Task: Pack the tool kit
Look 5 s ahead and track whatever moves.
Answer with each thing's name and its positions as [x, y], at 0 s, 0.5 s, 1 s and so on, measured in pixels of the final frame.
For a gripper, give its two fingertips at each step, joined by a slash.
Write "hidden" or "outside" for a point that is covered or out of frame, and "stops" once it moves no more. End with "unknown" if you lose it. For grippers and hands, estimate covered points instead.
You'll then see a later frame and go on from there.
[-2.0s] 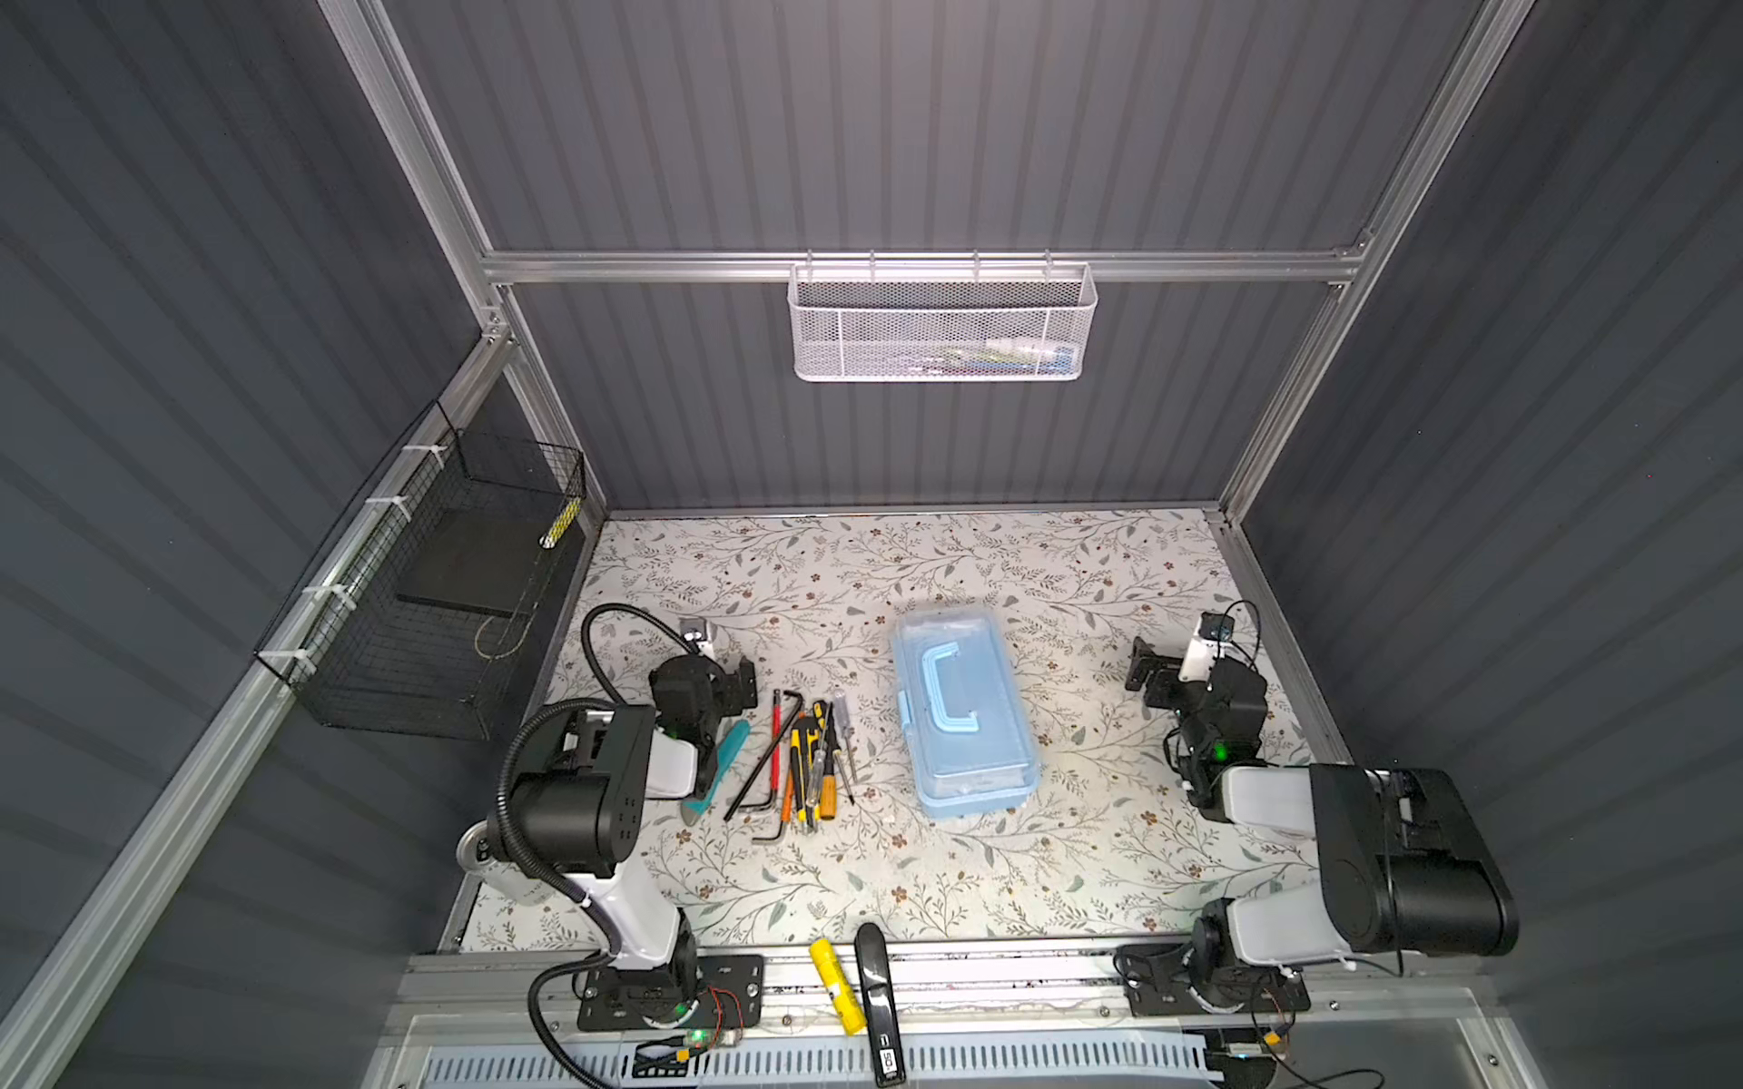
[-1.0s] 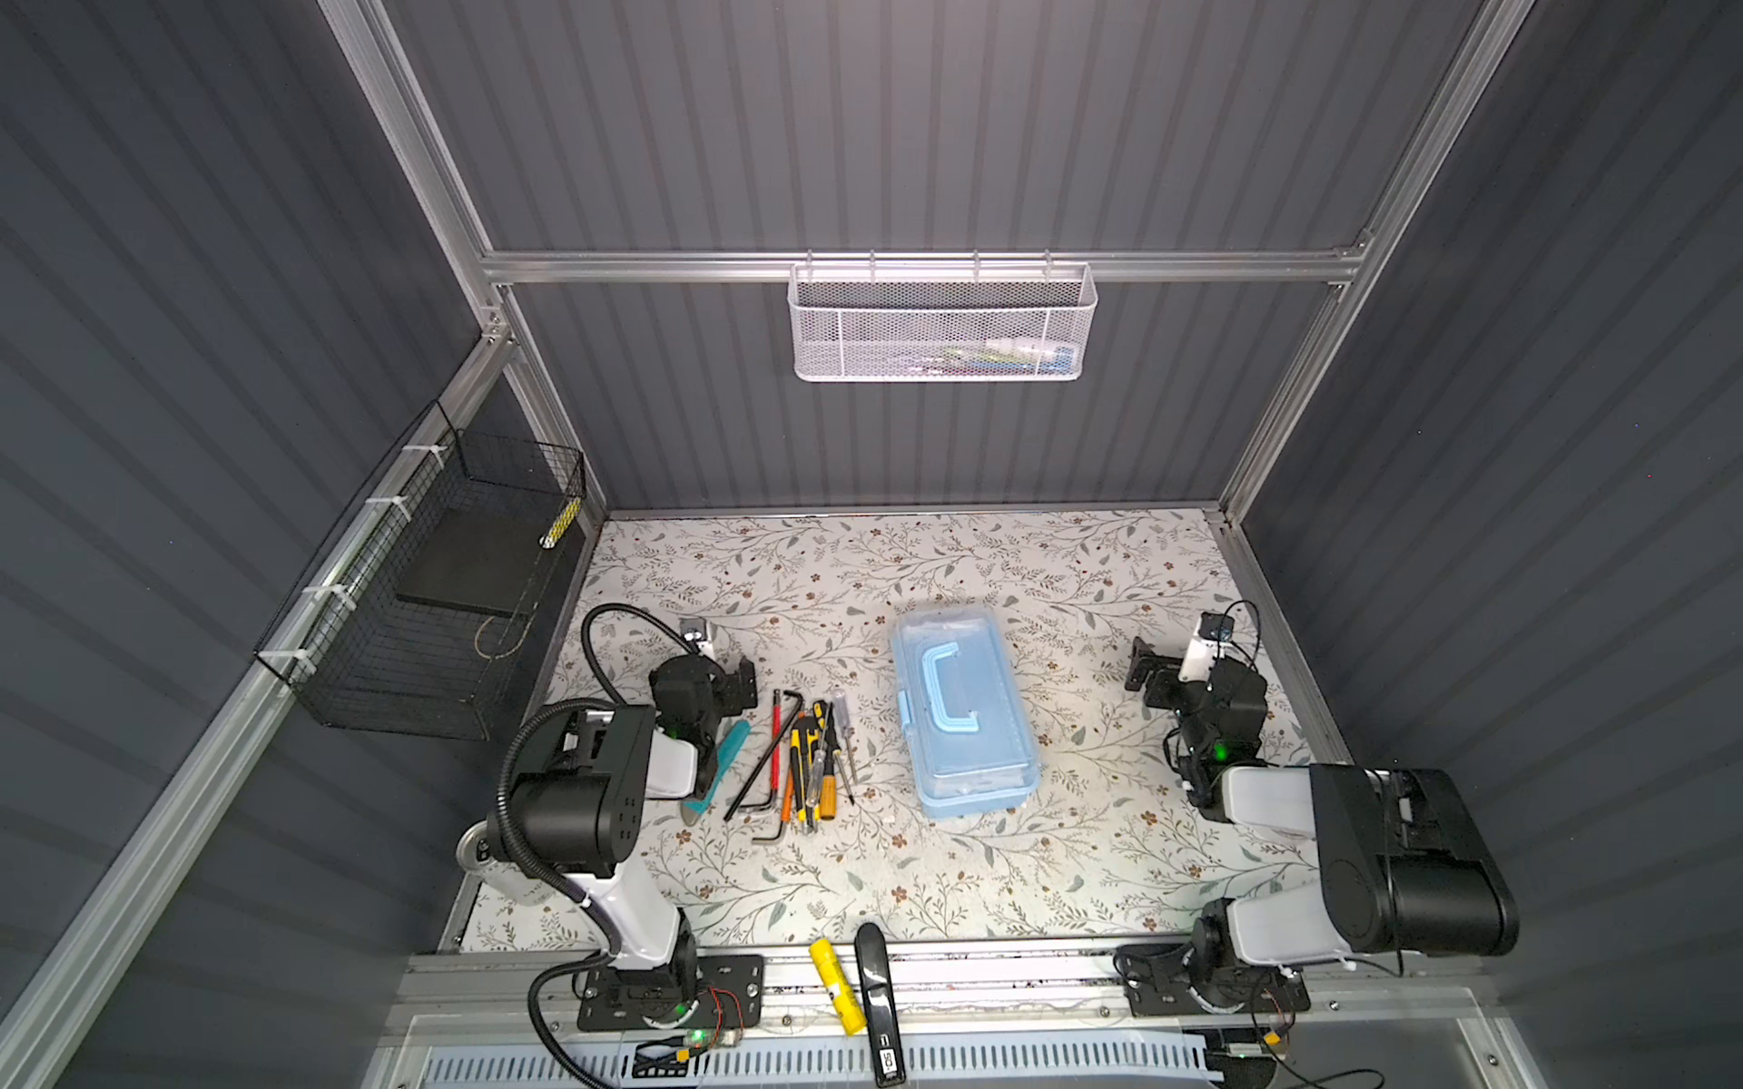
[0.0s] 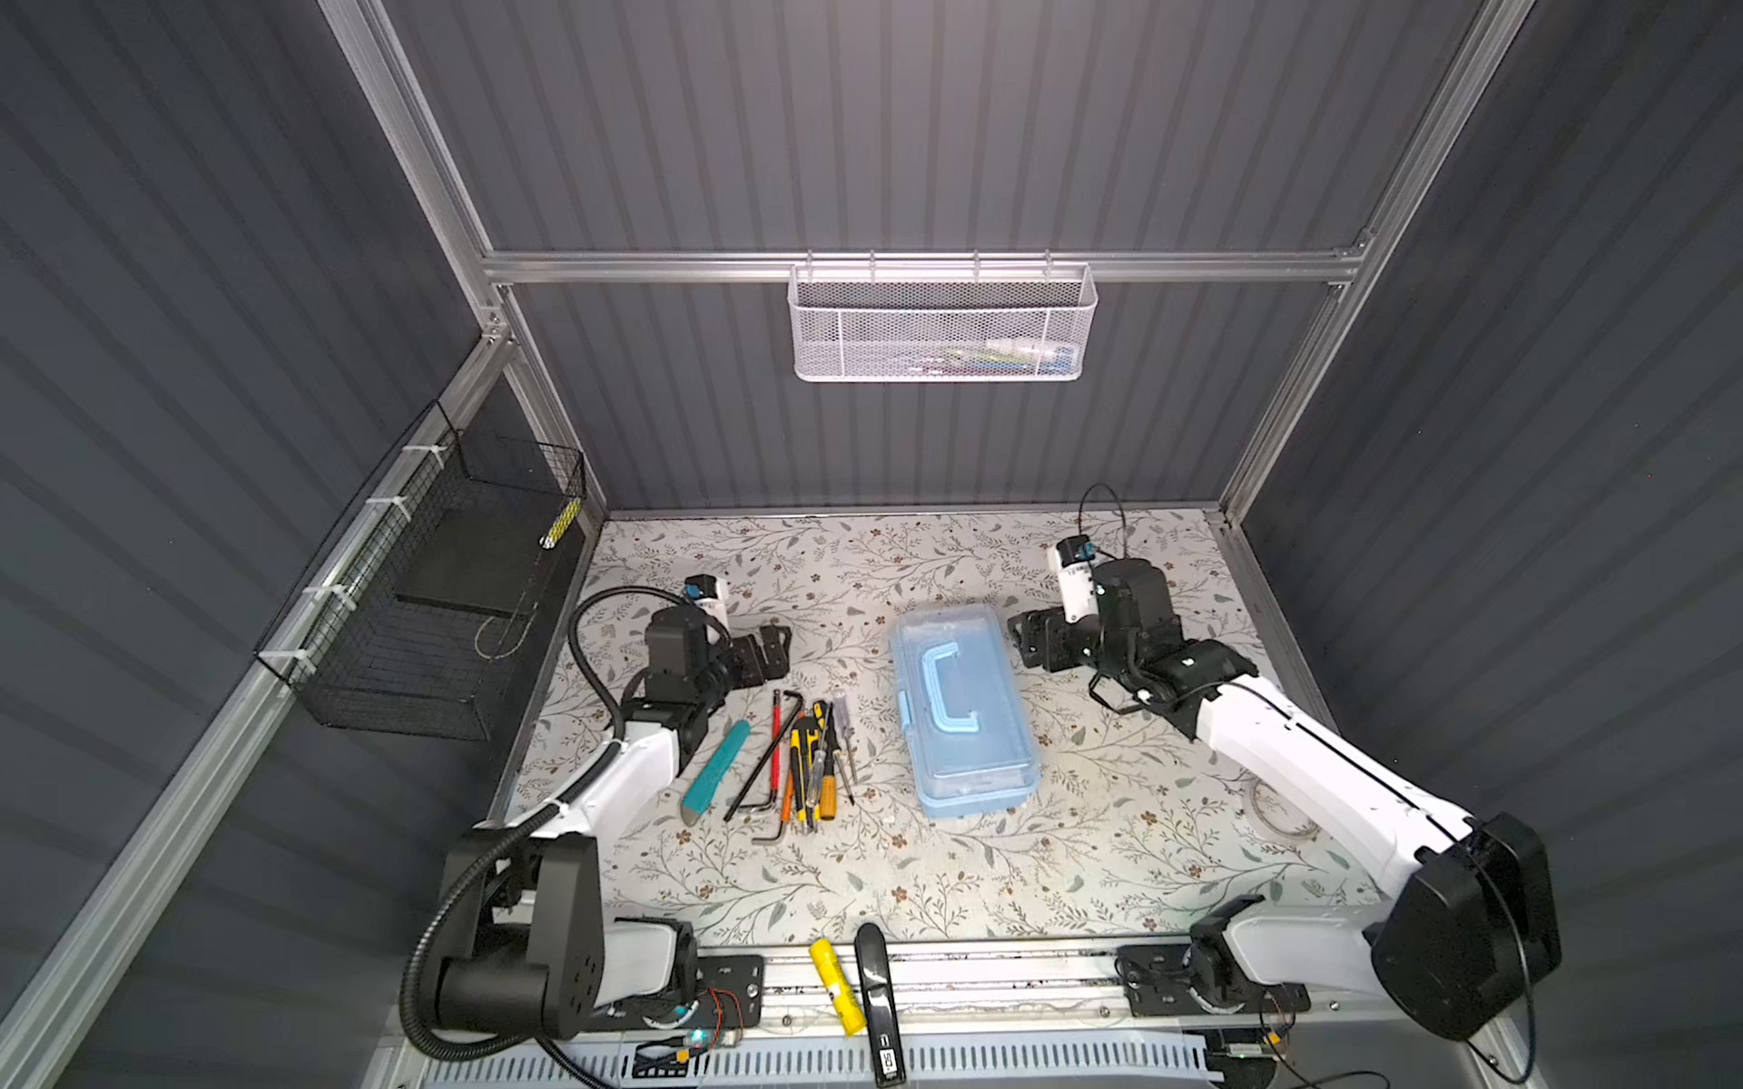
blue toolbox with clear lid: [964, 711] [964, 711] [964, 711] [963, 712] [961, 713] [961, 720] [959, 738] [959, 738] [978, 746] stops
robot's left gripper: [733, 642]/[791, 632] [792, 696]/[843, 683] [828, 708]/[878, 699] [846, 711]/[898, 705] [849, 709]/[902, 703] [844, 701]/[899, 695] [844, 699]/[901, 695] [835, 730]/[893, 730] [856, 750]/[914, 758] [862, 735]/[921, 744] [866, 715]/[925, 723]
robot's right gripper: [1010, 623]/[1061, 613] [952, 686]/[991, 679] [916, 701]/[954, 696] [903, 704]/[942, 701] [905, 702]/[935, 701] [920, 694]/[934, 700] [942, 675]/[957, 678] [919, 688]/[957, 695] [920, 703]/[963, 714] stops

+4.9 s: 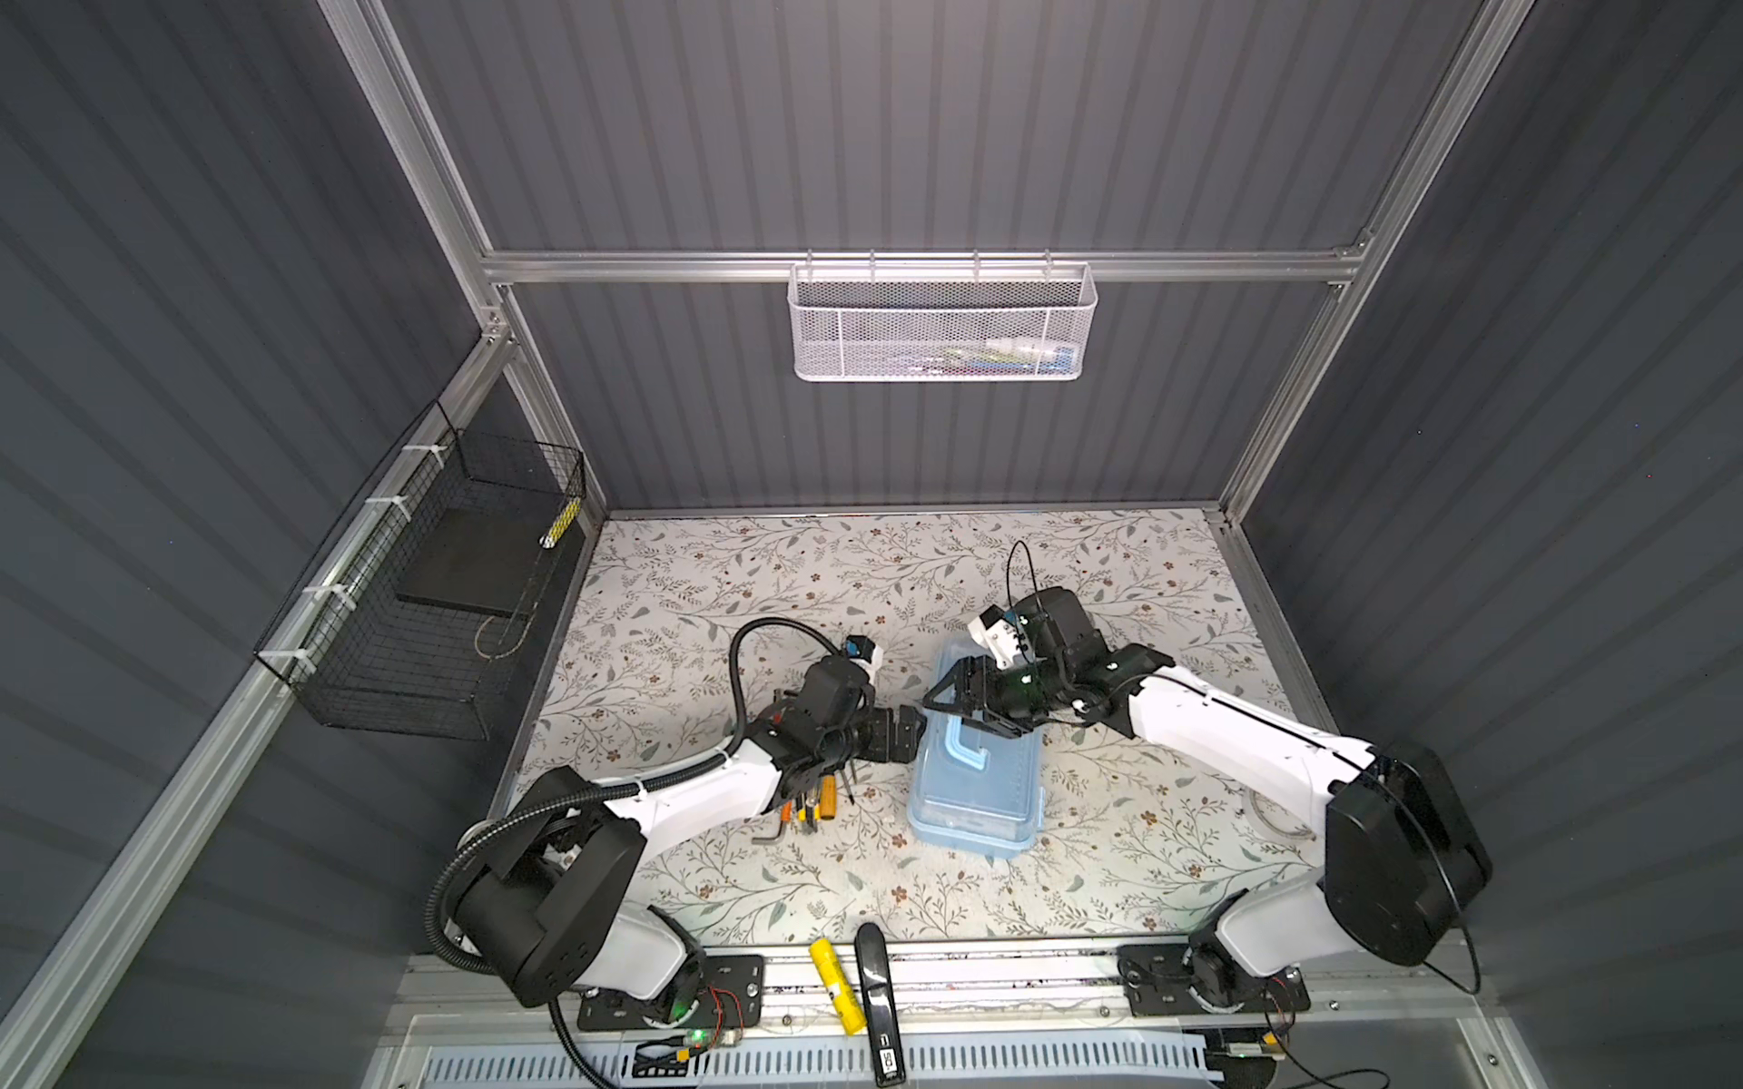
robot's left gripper: [867, 717]/[926, 724] [856, 719]/[918, 727] [843, 723]/[906, 731] [828, 713]/[893, 720] [799, 709]/[868, 717] [788, 712]/[858, 716] [798, 690]/[869, 691] [838, 673]/[906, 677] [893, 678]/[957, 682] [933, 664]/[997, 662] [952, 684]/[1013, 673]
robot's right gripper: [923, 704]/[953, 719] [944, 697]/[959, 707] [977, 699]/[992, 704] [963, 668]/[1005, 670] [953, 702]/[993, 697] [969, 708]/[985, 707] [970, 700]/[977, 701] [988, 691]/[992, 694] [1041, 692]/[1045, 695] stops

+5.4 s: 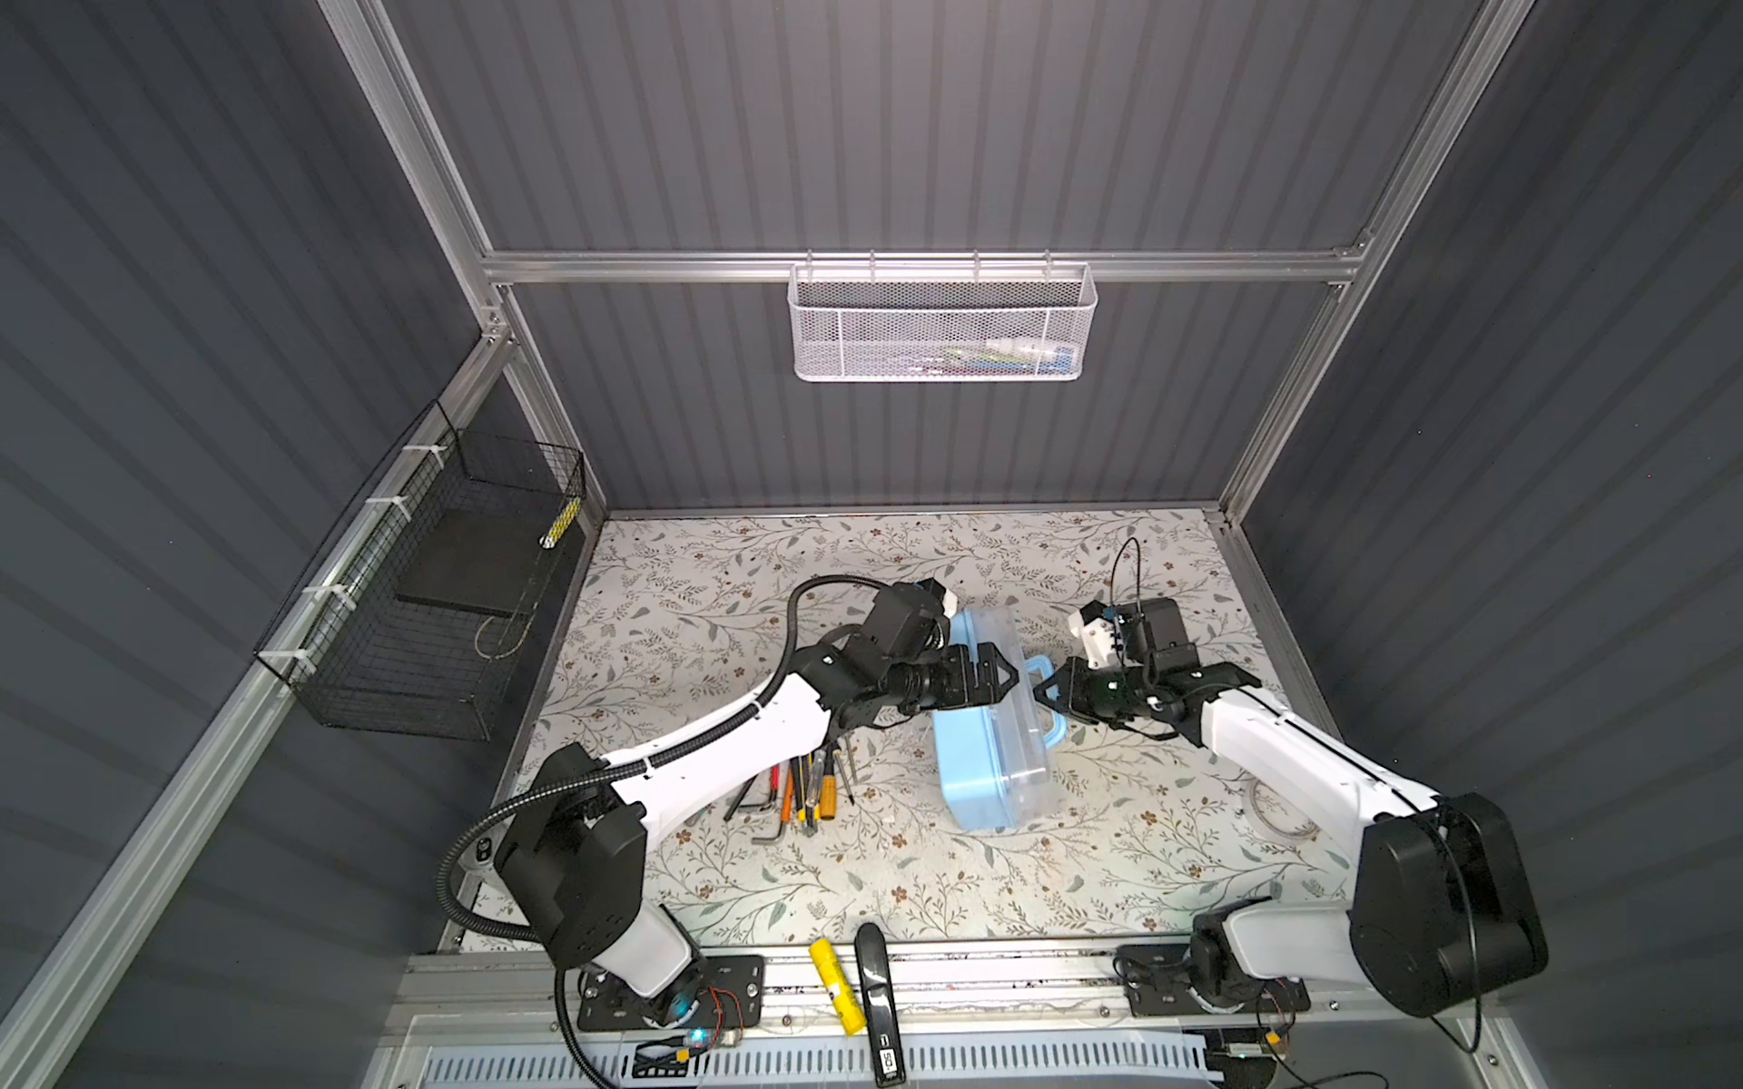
robot's left gripper: [956, 689]/[1017, 678] [982, 686]/[1037, 678] [987, 682]/[1039, 677] [1003, 690]/[1053, 688] [962, 690]/[1023, 698] [893, 677]/[955, 681] [862, 696]/[926, 700] [839, 708]/[905, 710] [843, 723]/[908, 723] [869, 720]/[931, 721] [873, 721]/[934, 721]
robot's right gripper: [1034, 695]/[1039, 696] [1041, 693]/[1046, 695] [1043, 693]/[1049, 694] [1046, 691]/[1052, 692] [1044, 690]/[1050, 691] [1038, 672]/[1044, 672] [980, 659]/[986, 659] [980, 654]/[987, 654] [1029, 655]/[1034, 657] stops

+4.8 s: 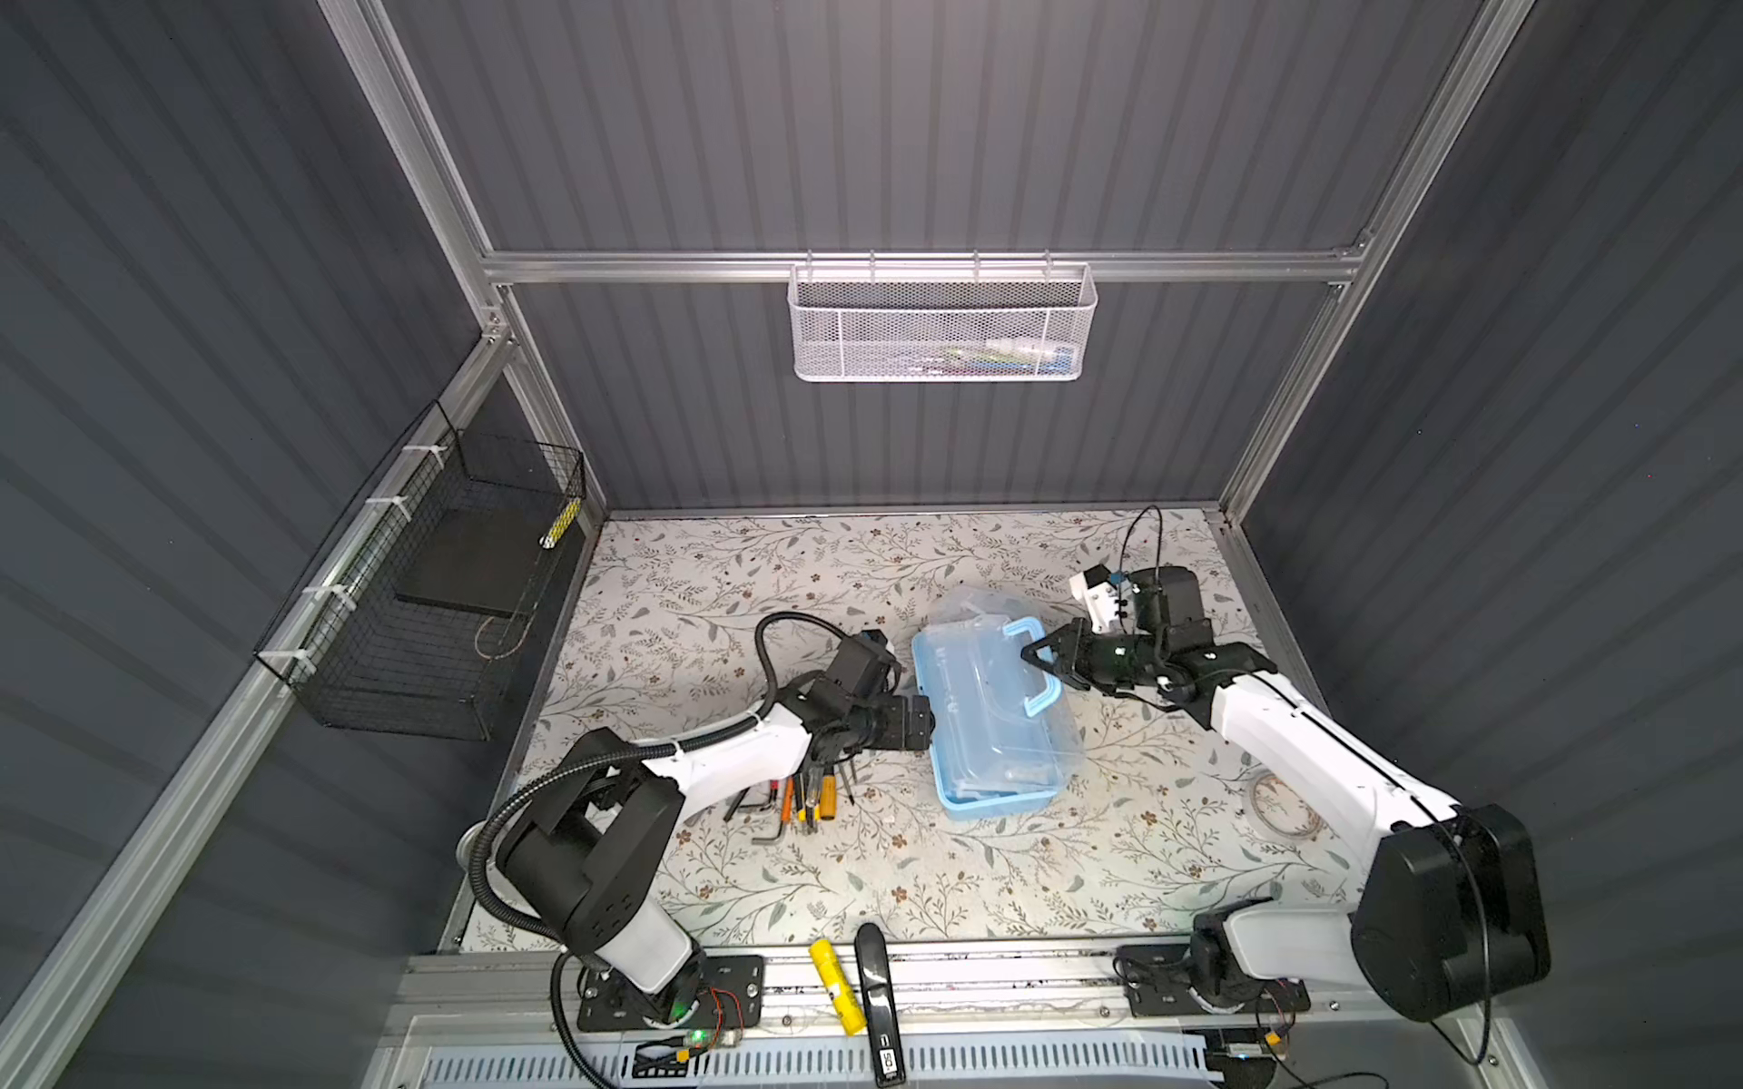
blue toolbox with clear lid: [994, 702] [1010, 694] [1032, 689] [1043, 692] [1051, 705] stops
robot's left gripper: [873, 722]/[934, 722] [878, 715]/[939, 715] [883, 718]/[943, 719] [894, 716]/[953, 716] [906, 709]/[963, 710] [854, 668]/[919, 671] [685, 701]/[757, 678] [666, 735]/[739, 713] stops
robot's right gripper: [1023, 653]/[1026, 656] [1063, 650]/[1067, 652] [1117, 664]/[1131, 674] [1153, 668]/[1175, 684] [1171, 660]/[1191, 673] [1092, 663]/[1117, 669] [920, 677]/[943, 669] [849, 749]/[870, 737] [845, 752]/[865, 741] [840, 743]/[858, 733] [844, 731]/[854, 726]

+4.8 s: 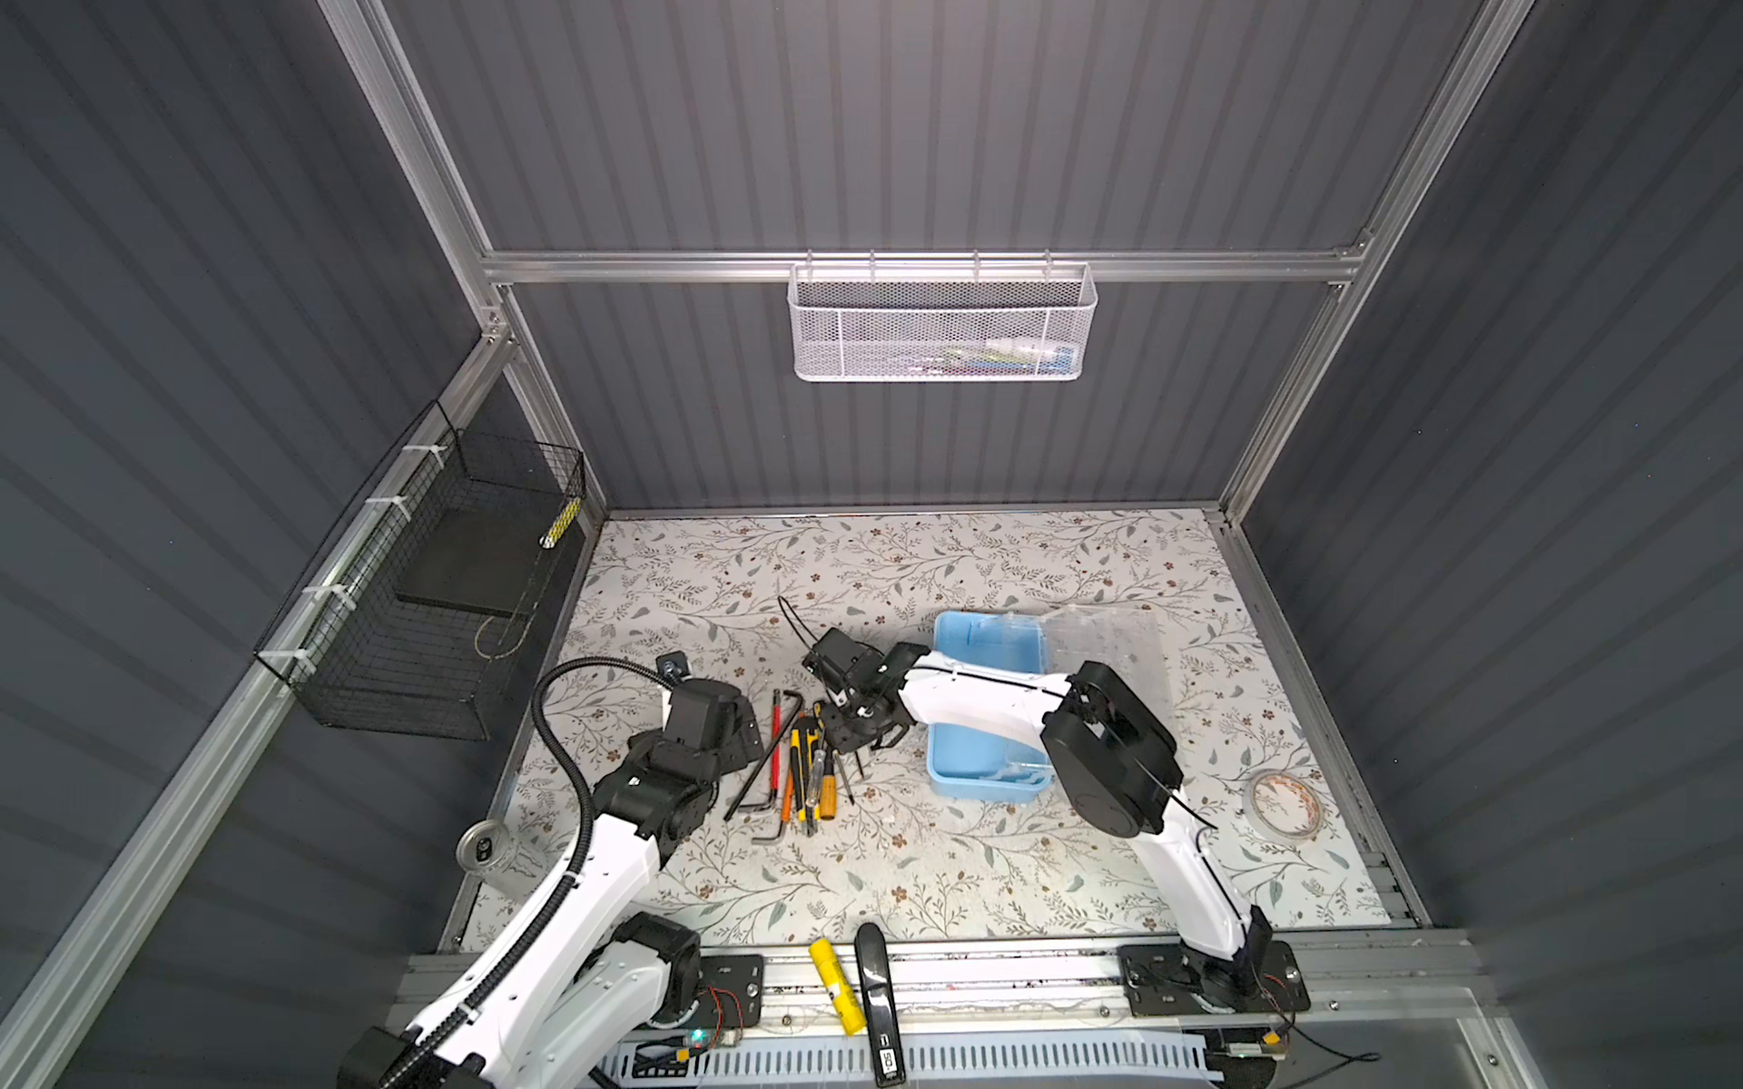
small clear-handled screwdriver: [850, 735] [896, 722] [984, 707] [1072, 691] [1090, 701] [1092, 705] [1092, 705] hidden hidden hidden [1092, 705]
black and yellow screwdriver: [833, 743] [833, 743] [833, 743] [833, 743] [833, 743] [833, 743] [833, 743] [833, 743] [830, 735] [835, 723] [872, 684]
robot's right gripper: [839, 734]/[854, 726] [853, 718]/[862, 714] [959, 635]/[968, 633] [1075, 661]/[1086, 662] [1085, 678]/[1104, 680] [1031, 649]/[1059, 648] [853, 737]/[874, 727] [834, 762]/[852, 751] [828, 749]/[844, 738] [839, 735]/[844, 732] [875, 699]/[878, 698]

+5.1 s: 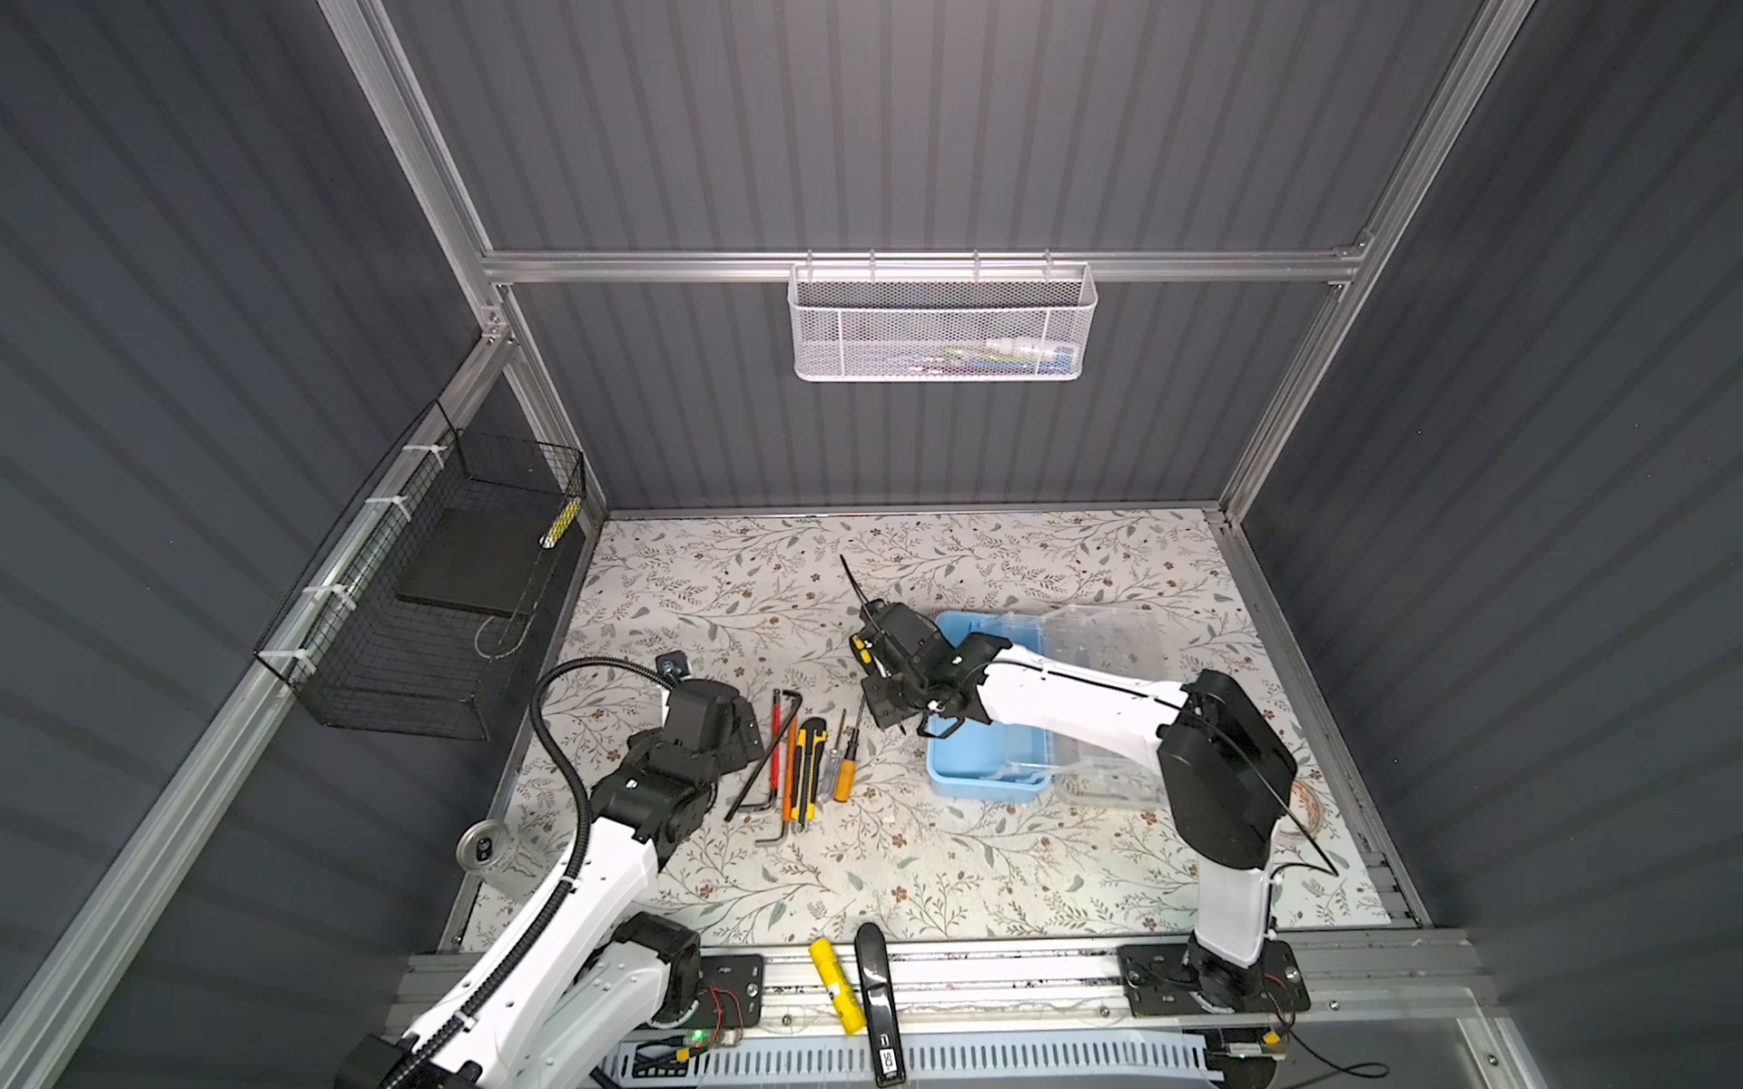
black and yellow screwdriver: [877, 678] [980, 621] [1098, 664] [1103, 682] stops
robot's right gripper: [879, 692]/[882, 690] [981, 644]/[984, 643] [1103, 679]/[1106, 679] [1098, 696]/[1112, 697] [1018, 663]/[1042, 663] [866, 728]/[893, 722] [842, 762]/[866, 751] [835, 767]/[863, 755] [860, 770]/[876, 762] [878, 712]/[892, 705] [1059, 660]/[1076, 657]

